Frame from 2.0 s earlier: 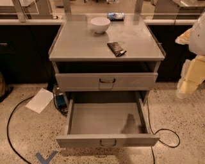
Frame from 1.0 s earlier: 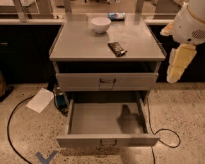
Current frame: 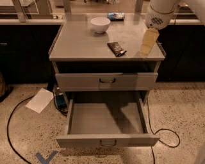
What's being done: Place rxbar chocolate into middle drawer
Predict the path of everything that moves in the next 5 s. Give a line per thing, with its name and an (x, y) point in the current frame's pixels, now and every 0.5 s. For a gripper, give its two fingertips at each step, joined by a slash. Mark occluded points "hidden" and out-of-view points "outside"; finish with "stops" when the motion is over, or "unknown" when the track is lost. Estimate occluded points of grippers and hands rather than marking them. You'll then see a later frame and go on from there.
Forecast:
gripper with yellow fingers: (143, 56)/(147, 26) (142, 56)/(146, 26) (140, 56)/(146, 26) (123, 53)/(133, 28) (112, 52)/(123, 29) (107, 52)/(119, 30) (99, 53)/(112, 32) (98, 54)/(113, 34) (98, 55)/(114, 35) (98, 56)/(115, 36) (99, 56)/(117, 37)

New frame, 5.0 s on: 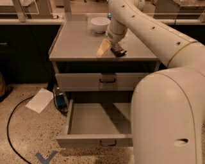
dark chocolate rxbar: (117, 49) (117, 49) (117, 49) (117, 49) (117, 49) (115, 50) (114, 51) (114, 51) (114, 51) (115, 53) (119, 58)
gripper with yellow fingers: (99, 56)/(117, 37) (99, 59)/(120, 42) (99, 58)/(122, 44) (100, 56)/(122, 44) (101, 54)/(121, 44) (103, 53)/(117, 45) (105, 52)/(112, 47) (105, 52)/(112, 47) (105, 51)/(112, 47) (106, 52)/(112, 48) (110, 58)/(115, 54)

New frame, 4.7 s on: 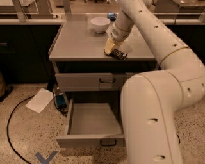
dark chocolate rxbar: (116, 54) (121, 60) (122, 64) (121, 65) (118, 77) (113, 95) (111, 102) (109, 106) (106, 117) (105, 120) (104, 120)
gripper with yellow fingers: (107, 53)/(112, 49) (112, 61)/(116, 56) (113, 65)/(116, 59) (112, 67)/(115, 61) (109, 79)/(112, 73) (105, 96)/(107, 90) (103, 103)/(105, 97) (102, 107)/(103, 102) (100, 118)/(101, 112) (99, 121)/(101, 115) (98, 121)/(100, 115)

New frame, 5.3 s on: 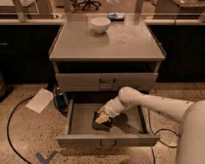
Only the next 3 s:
dark chocolate rxbar: (103, 119) (101, 117) (100, 117) (100, 118) (100, 119) (100, 117) (100, 114)
gray drawer with black handle: (107, 122) (107, 122) (107, 122) (107, 122) (107, 122) (107, 121) (107, 118)
gripper with yellow fingers: (97, 121)/(99, 115) (95, 119)/(97, 114) (95, 119)/(97, 114) (95, 120)/(97, 115) (95, 121)/(97, 115) (95, 123)/(98, 113) (96, 128)/(102, 107)

